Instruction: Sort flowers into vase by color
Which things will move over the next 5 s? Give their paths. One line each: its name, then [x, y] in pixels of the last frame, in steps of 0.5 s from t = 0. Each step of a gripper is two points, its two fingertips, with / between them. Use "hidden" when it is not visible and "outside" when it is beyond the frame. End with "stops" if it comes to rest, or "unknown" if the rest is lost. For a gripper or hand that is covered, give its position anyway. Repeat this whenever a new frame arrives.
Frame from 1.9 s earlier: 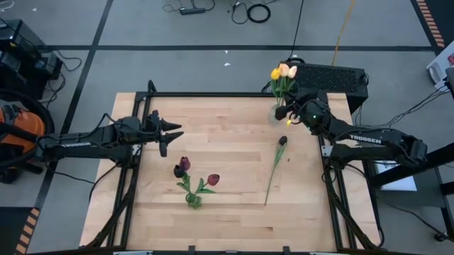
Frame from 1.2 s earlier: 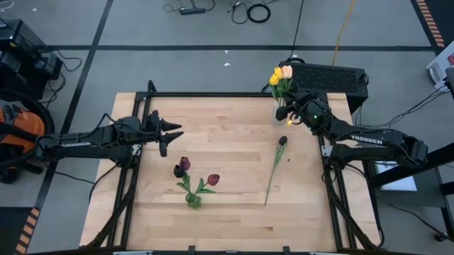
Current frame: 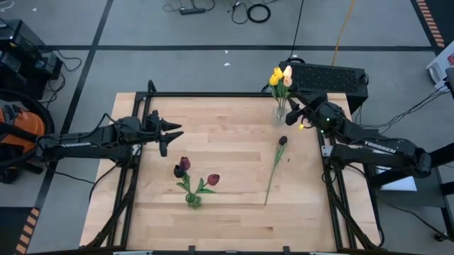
black tulip: [277, 164] [277, 164] [277, 164] [277, 164] [277, 164] [275, 165] [274, 170] [271, 171] [269, 176] [262, 182] [242, 186]
robot's left gripper: [181, 126]/[183, 132] [181, 126]/[183, 132] [181, 126]/[183, 132] [181, 126]/[183, 132] [180, 124]/[182, 130] [180, 125]/[182, 131] [179, 125]/[182, 131] [179, 125]/[182, 131] [181, 131]/[183, 137] [183, 144]/[182, 150] [178, 146]/[177, 152]
robot's right gripper: [287, 97]/[293, 94] [294, 101]/[298, 98] [284, 131]/[284, 131] [289, 150]/[290, 150] [279, 154]/[285, 154] [272, 156]/[281, 157] [275, 160]/[276, 160] [267, 160]/[267, 160] [267, 170]/[267, 170] [260, 182]/[260, 182] [243, 184]/[243, 184]

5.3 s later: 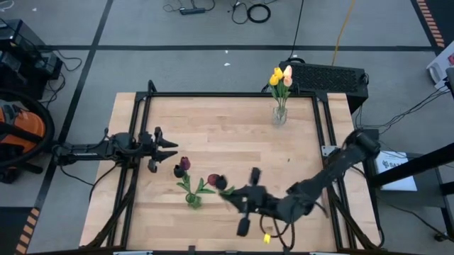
black tulip: [226, 193] [199, 190] [192, 188] [191, 185] [189, 183] [186, 188] [183, 192] [184, 196] [184, 197] [182, 202] [188, 204]
green vase with dark tulips: [194, 200] [194, 200] [194, 200] [194, 200] [194, 200] [191, 203] [189, 206] [188, 206] [188, 207] [187, 212] [187, 212]
robot's right gripper: [222, 190]/[222, 190] [193, 188]/[193, 188] [183, 185]/[183, 185] [181, 182]/[181, 182] [182, 179]/[182, 179] [182, 182]/[182, 182] [182, 192]/[182, 192] [180, 193]/[180, 193] [181, 196]/[181, 196] [182, 201]/[182, 201] [182, 203]/[183, 199]

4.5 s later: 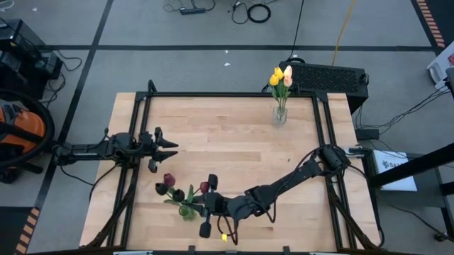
black tulip: [182, 202] [188, 204] [189, 204] stops
robot's right gripper: [182, 201]/[182, 201] [182, 203]/[183, 199] [180, 204]/[182, 196] [181, 211]/[183, 200] [182, 212]/[184, 201] [194, 211]/[195, 200] [206, 208]/[208, 197] [222, 205]/[224, 195] [231, 198]/[231, 188] [256, 167]/[257, 158] [269, 158]/[270, 151]

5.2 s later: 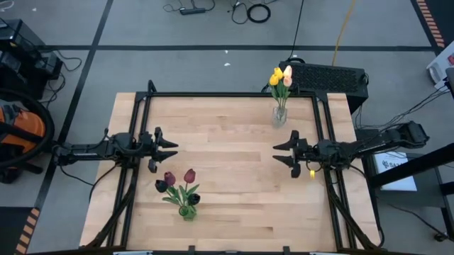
robot's right gripper: [272, 156]/[272, 148] [277, 151]/[277, 143] [281, 150]/[281, 142] [284, 147]/[285, 139] stops

